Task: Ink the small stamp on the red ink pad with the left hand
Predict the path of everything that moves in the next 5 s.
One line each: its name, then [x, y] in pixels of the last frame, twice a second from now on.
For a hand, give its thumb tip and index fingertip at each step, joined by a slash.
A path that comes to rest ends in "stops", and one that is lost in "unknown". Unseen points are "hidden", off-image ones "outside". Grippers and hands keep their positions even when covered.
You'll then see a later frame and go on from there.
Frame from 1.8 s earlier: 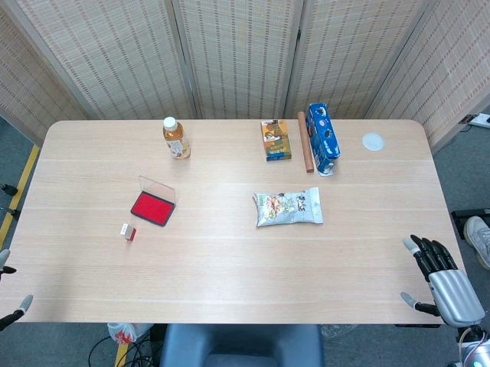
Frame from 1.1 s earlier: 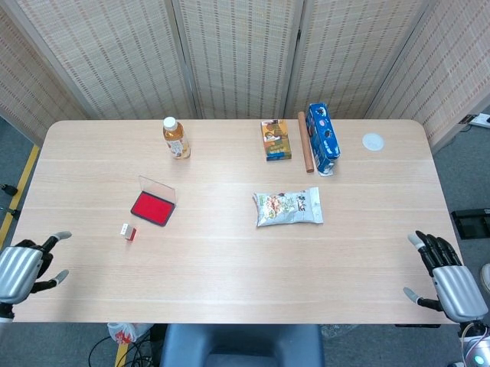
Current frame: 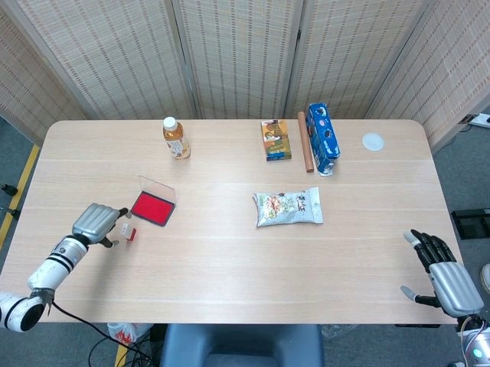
small white and red stamp: [128, 232] [128, 232] [128, 233] [129, 234] [129, 236] [132, 232] [146, 219] [150, 205] [151, 202] [155, 205] [157, 207]
left robot hand: [118, 242]/[129, 216] [119, 240]/[128, 220] [121, 238]/[128, 223] [123, 238]/[128, 225] [123, 239]/[129, 226] [124, 236]/[129, 224] [139, 224]/[145, 210] [146, 210]/[151, 198] [148, 206]/[153, 195] [152, 210]/[158, 197] [154, 212]/[160, 200]
right robot hand: [401, 287]/[404, 233] [403, 286]/[406, 233] [404, 285]/[409, 232] [405, 284]/[410, 230] [406, 284]/[410, 230] [404, 284]/[408, 232] [407, 283]/[412, 229] [411, 279]/[418, 226] [414, 277]/[422, 224] stops

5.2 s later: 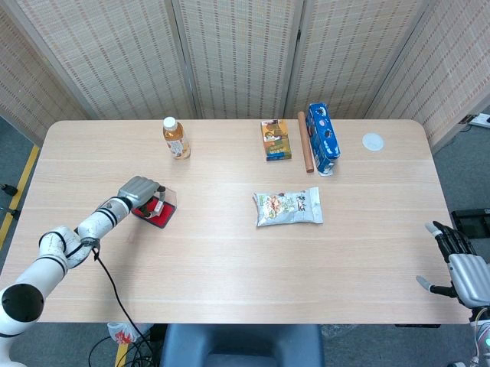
small white and red stamp: [158, 208] [155, 215] [136, 222] [132, 226] [134, 227] stops
left robot hand: [155, 213]/[161, 201] [151, 219]/[158, 206] [132, 227]/[137, 213] [129, 231]/[133, 217] [131, 233]/[136, 219] [132, 233]/[137, 220] [132, 235]/[137, 221] [129, 240]/[136, 222] [122, 239]/[136, 206] [59, 258]/[46, 206] [46, 288]/[30, 237]
right robot hand: [416, 277]/[426, 224] [413, 282]/[420, 229] [405, 287]/[409, 234] [403, 289]/[407, 236] [403, 288]/[407, 234] [403, 286]/[407, 233] [403, 286]/[407, 233] stops

